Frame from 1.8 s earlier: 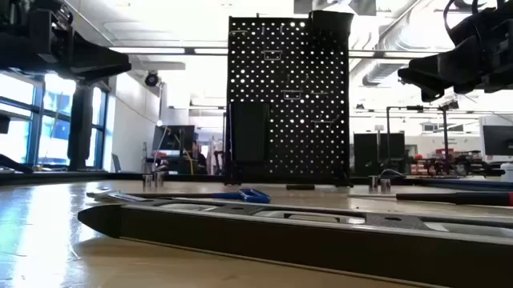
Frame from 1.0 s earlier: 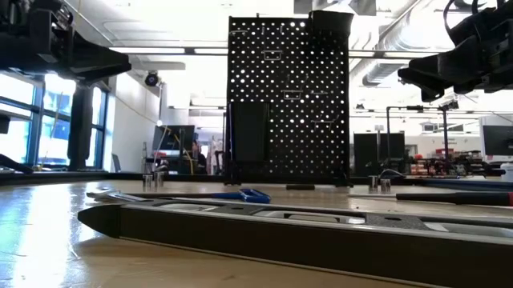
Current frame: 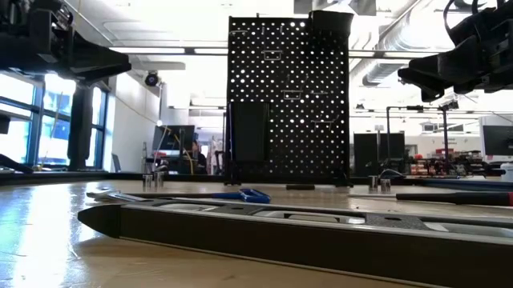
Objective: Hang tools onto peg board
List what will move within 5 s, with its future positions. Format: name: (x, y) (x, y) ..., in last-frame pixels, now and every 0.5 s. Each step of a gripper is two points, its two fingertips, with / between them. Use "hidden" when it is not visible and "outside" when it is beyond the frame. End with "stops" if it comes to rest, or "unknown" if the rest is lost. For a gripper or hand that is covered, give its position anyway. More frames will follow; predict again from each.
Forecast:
robot's left gripper: (132, 66)/(129, 60) (132, 66)/(129, 60) (132, 66)/(129, 60) (132, 66)/(129, 60) (132, 66)/(129, 60) (132, 64)/(129, 57) (115, 2)/outside outside (138, 19)/(135, 16) (151, 74)/(148, 67) (166, 62)/(163, 57)

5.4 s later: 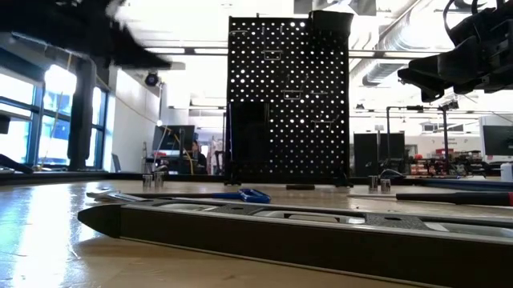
short chrome socket: (147, 181) (147, 181) (147, 181) (147, 181) (147, 181) (148, 180) (143, 179) (165, 127) (230, 26) hidden hidden
robot's left gripper: (170, 68)/(171, 68) (136, 137)/(136, 139) (135, 165)/(137, 167) (139, 177)/(141, 178) (149, 186)/(151, 188) (145, 192)/(146, 193) (141, 194)/(141, 194) (161, 138)/(160, 137) (237, 26)/(238, 24) outside (283, 2)/(284, 1)

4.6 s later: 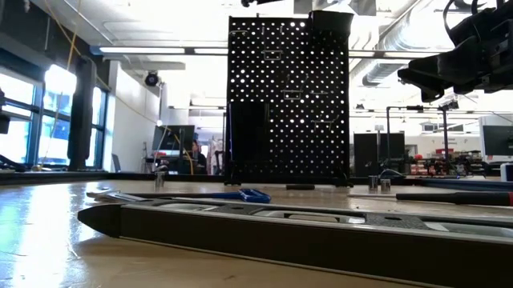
short chrome socket: hidden hidden hidden hidden (257, 12) (264, 16) (271, 19) (274, 21) (274, 19) (274, 18) (276, 15)
robot's left gripper: outside outside (237, 1)/(237, 0) (235, 4)/(234, 0) (261, 13)/(260, 8) (274, 19)/(272, 13) (280, 23)/(278, 17) (279, 28)/(278, 22) stops
robot's right gripper: (408, 66)/(398, 74) (408, 66)/(398, 74) (408, 64)/(398, 72) outside outside outside (281, 30)/(277, 22) (268, 37)/(265, 28) (268, 28)/(266, 21) (269, 24)/(268, 20) (270, 21)/(269, 17)

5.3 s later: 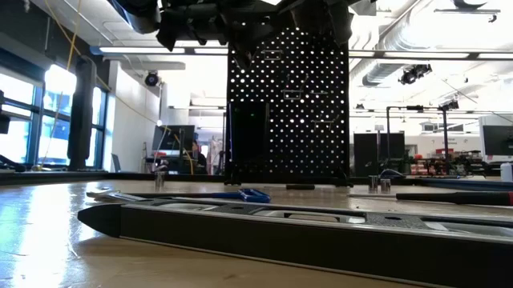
short chrome socket: (278, 13) hidden hidden hidden (328, 3) (330, 6) hidden hidden hidden hidden hidden
robot's left gripper: (282, 30)/(278, 14) (280, 37)/(275, 15) (276, 55)/(271, 36) (259, 86)/(253, 71) (245, 99)/(236, 84) (238, 105)/(229, 90) (236, 106)/(226, 92) (201, 144)/(200, 145) (173, 142)/(178, 141) (150, 166)/(157, 167) (154, 178)/(158, 180)
robot's right gripper: (271, 18)/(270, 14) outside outside outside (326, 5)/(328, 5) (326, 9)/(329, 11) outside outside (367, 1)/(362, 9) (363, 42)/(357, 50) (346, 58)/(339, 67)

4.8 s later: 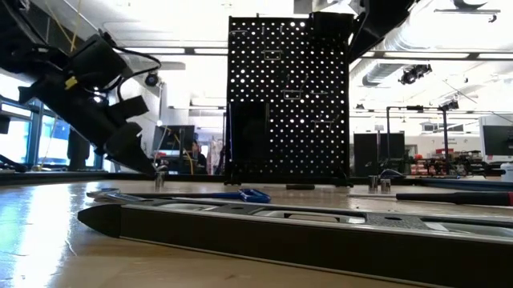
tall chrome socket: (159, 179) (163, 178) (167, 178) (200, 145) (238, 62) (245, 37) (243, 28) (241, 22) (240, 22) hidden hidden
robot's left gripper: (150, 172)/(155, 173) (160, 184)/(166, 186) (169, 181)/(171, 182) (206, 152)/(206, 150) (242, 67)/(241, 63) (250, 37)/(247, 32) (247, 25)/(244, 19) (245, 24)/(242, 18) (244, 23)/(241, 17) (246, 27)/(241, 18) (252, 39)/(240, 15)
robot's right gripper: (352, 57)/(345, 65) (342, 56)/(336, 65) (340, 56)/(334, 64) (331, 18)/(317, 25) (290, 36)/(280, 29) (263, 7)/(257, 0) (249, 21)/(246, 9) (245, 19)/(242, 9) (234, 26)/(232, 18) (236, 26)/(234, 19) (255, 5)/outside

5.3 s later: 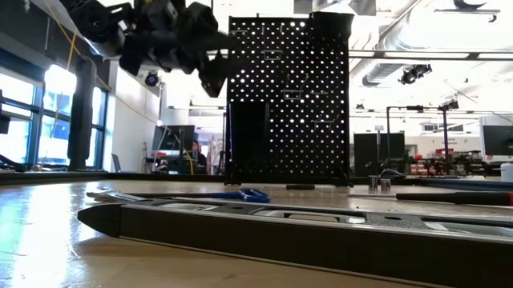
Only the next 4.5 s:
robot's left gripper: (249, 67)/(240, 48) (242, 89)/(233, 74) (238, 94)/(229, 79) (238, 94)/(228, 78) (238, 94)/(228, 78) (237, 97)/(227, 83) (207, 121)/(191, 106) (134, 146)/(105, 134) (51, 129)/outside outside
robot's right gripper: outside outside (325, 3)/(328, 4) (322, 13)/(326, 14) (322, 8)/(327, 9) outside outside (361, 23)/(345, 36) (354, 50)/(338, 61) (346, 37)/(329, 49)

